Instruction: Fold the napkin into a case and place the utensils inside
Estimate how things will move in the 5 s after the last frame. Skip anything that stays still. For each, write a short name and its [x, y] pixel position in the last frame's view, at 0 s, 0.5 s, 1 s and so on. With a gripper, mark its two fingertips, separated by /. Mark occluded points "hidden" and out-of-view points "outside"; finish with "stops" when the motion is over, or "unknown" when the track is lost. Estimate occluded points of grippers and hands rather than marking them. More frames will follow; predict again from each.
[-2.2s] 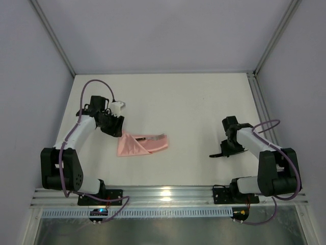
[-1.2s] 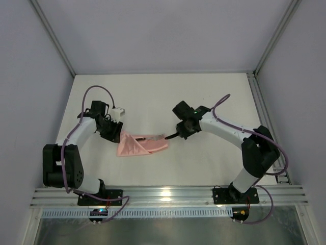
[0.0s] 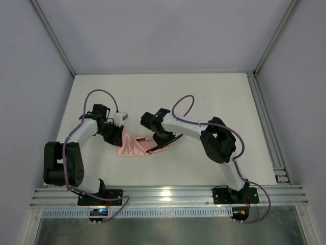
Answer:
pink napkin: [141, 144] [140, 144] [137, 144] [136, 143] [136, 143] [136, 143] [136, 143] [136, 143] stops
black knife: [165, 143] [164, 143] [159, 142] [158, 141] [158, 141] [158, 141] [158, 141] [157, 141] [156, 142] [150, 143] [144, 143]
silver fork with dark handle: [148, 138] [147, 138] [144, 137] [143, 137] [143, 137] [143, 137] [143, 137] [142, 137] [142, 137] hidden hidden
robot's left gripper: [121, 145]/[122, 145] [122, 145]/[122, 145] [122, 145]/[123, 146] [122, 146]/[123, 146] [117, 143]/[118, 143] [114, 144]/[116, 145] [114, 146]/[115, 147] stops
robot's right gripper: [161, 147]/[161, 147] [159, 147]/[159, 147] [152, 143]/[153, 145] [144, 138]/[152, 143] [162, 130]/[166, 120] [171, 138]/[169, 130] [173, 140]/[170, 132] [171, 140]/[170, 138] [170, 142]/[169, 140] [164, 138]/[163, 136] [156, 143]/[155, 141]

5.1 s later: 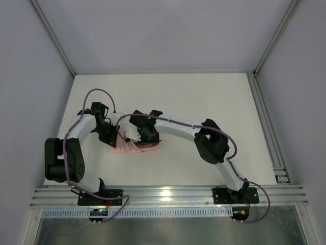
pink napkin: [133, 142] [132, 141] [131, 141] [131, 140] [130, 140] [120, 143] [101, 147] stops
black knife: [144, 143] [141, 143] [138, 144] [137, 144] [137, 144] [126, 145] [108, 147] [107, 147] [106, 148] [106, 148] hidden
silver fork with dark handle: hidden hidden [138, 135] [138, 135] [138, 135] [127, 136] [107, 139] [105, 139] [105, 139] hidden hidden
robot's left gripper: [115, 147]/[116, 147] [115, 146]/[116, 147] [114, 145]/[115, 146] [110, 143]/[112, 144] [106, 142]/[109, 143] [99, 139]/[103, 139] [76, 138]/[81, 137] [77, 139]/[81, 138] [123, 115]/[127, 118] [146, 140]/[148, 145] [141, 145]/[143, 150]
robot's right gripper: [154, 144]/[154, 142] [147, 146]/[147, 139] [141, 137]/[143, 126] [159, 117]/[166, 116] [154, 137]/[160, 138] [147, 137]/[149, 137] [123, 138]/[124, 138] [126, 124]/[140, 124] [185, 109]/[201, 111] [218, 119]/[236, 124] [218, 121]/[236, 126]

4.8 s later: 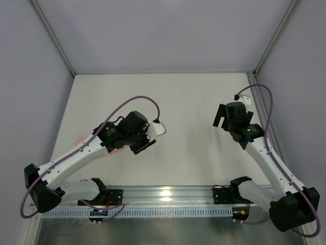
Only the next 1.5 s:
robot's left gripper: [143, 144]/[145, 149] [136, 141]/[138, 147] [98, 124]/[105, 127] [65, 130]/[76, 129]

